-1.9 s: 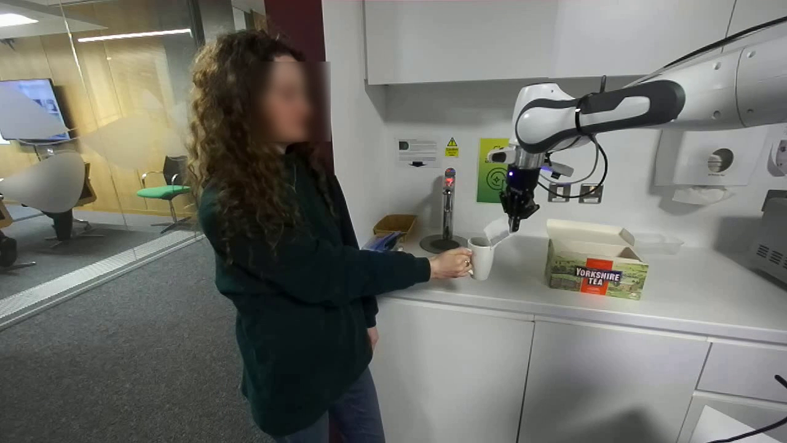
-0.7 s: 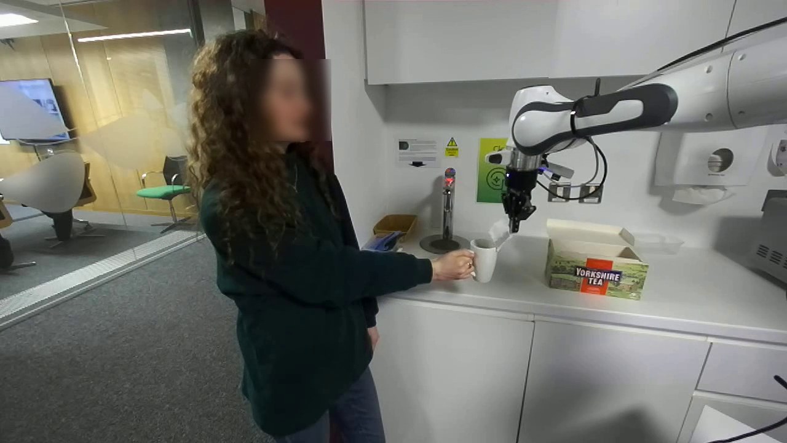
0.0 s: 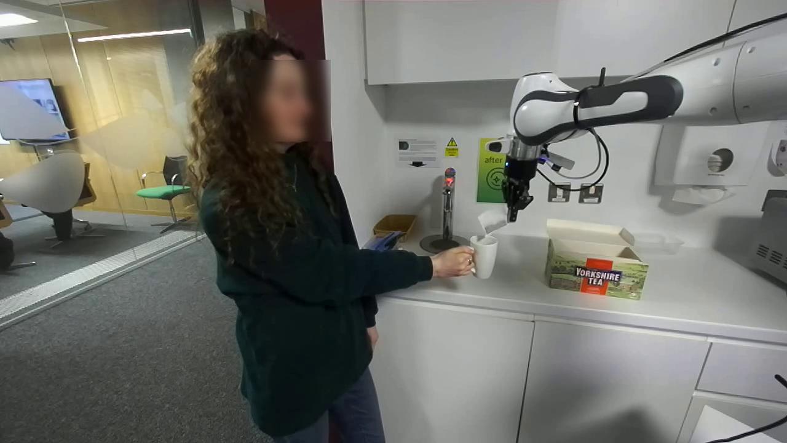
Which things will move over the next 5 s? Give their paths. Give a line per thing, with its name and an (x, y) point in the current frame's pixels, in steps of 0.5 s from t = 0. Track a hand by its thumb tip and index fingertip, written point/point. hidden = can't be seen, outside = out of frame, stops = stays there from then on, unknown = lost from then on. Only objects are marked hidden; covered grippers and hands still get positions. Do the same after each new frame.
white mug: (483, 257) (487, 251) (487, 249) (438, 218) (389, 187) (356, 169) (355, 178) (354, 186) (357, 203) (351, 224) (340, 252)
tea bag: (492, 221) (492, 221) (488, 228) (438, 193) (389, 158) (355, 139) (354, 148) (353, 158) (360, 176) (354, 195) (342, 224)
hand on the left: (473, 249)/(472, 258) (476, 243)/(475, 252) (476, 241)/(475, 250) (424, 205)/(426, 215) (372, 169)/(378, 180) (337, 149)/(346, 160) (338, 160)/(346, 171) (339, 172)/(346, 181) (343, 188)/(348, 198) (337, 208)/(340, 218) (326, 237)/(326, 248)
hand on the right: (375, 342)/(371, 353) (379, 340)/(374, 351) (379, 340)/(374, 351) (379, 340)/(374, 352) (380, 341)/(375, 353) (380, 341)/(375, 353) (379, 341)/(374, 353) (379, 341)/(374, 353) (375, 347)/(372, 361) (373, 354)/(381, 364) (380, 262)/(392, 277)

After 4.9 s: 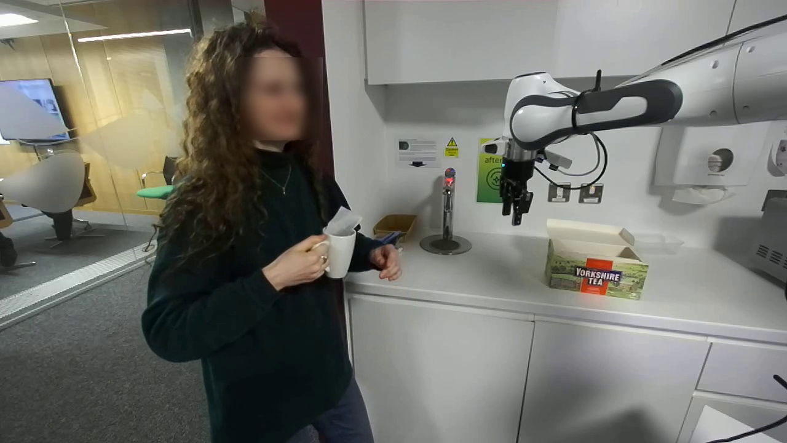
white mug: (339, 252) (342, 251) (336, 247) (343, 251) (382, 249) (381, 263) (361, 276) (331, 287) (267, 294) (207, 300) (210, 290)
tea bag: (342, 224) (345, 222) (338, 215) (344, 220) (380, 221) (437, 222) (457, 278) stops
hand on the left: (326, 237)/(326, 249) (326, 235)/(326, 247) (318, 230)/(320, 242) (329, 237)/(330, 248) (374, 235)/(376, 246) (373, 248)/(374, 260) (351, 265)/(349, 277) (319, 278)/(318, 289) (247, 282)/(247, 294) (181, 285)/(181, 298) (188, 274)/(186, 288)
hand on the right: (380, 262)/(392, 277) (378, 264)/(389, 279) (366, 273)/(374, 288) (375, 268)/(382, 283) (389, 221)/(393, 221) (429, 215)/(437, 220) (428, 263)/(438, 269) (400, 284)/(409, 293) (354, 244)/(363, 253) (305, 202)/(313, 209) (221, 124)/(216, 118)

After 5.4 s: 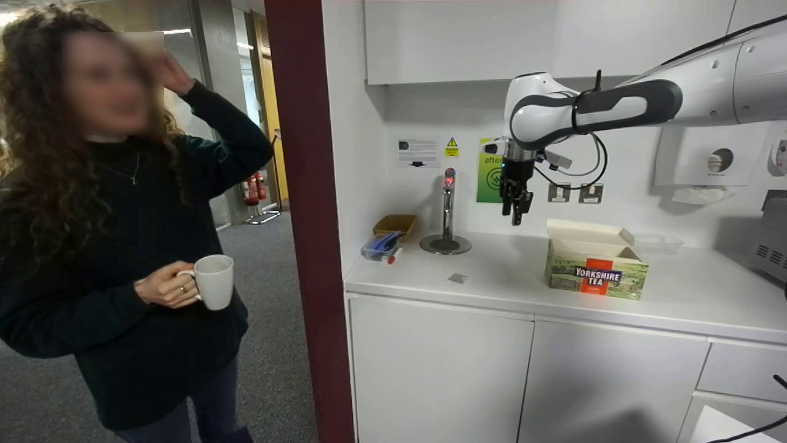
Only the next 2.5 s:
white mug: (213, 282) (258, 280) (292, 284) (263, 319) (234, 354) (214, 378)
hand on the left: (193, 266)/(191, 279) (236, 265)/(236, 279) (269, 269)/(271, 284) (241, 304)/(241, 319) (213, 339)/(210, 354) (194, 362)/(189, 378)
hand on the right: (153, 62)/(138, 44) (189, 154)/(186, 153) (216, 229)/(222, 242) (179, 196)/(174, 201) (142, 162)/(126, 160) (117, 139)/(93, 133)

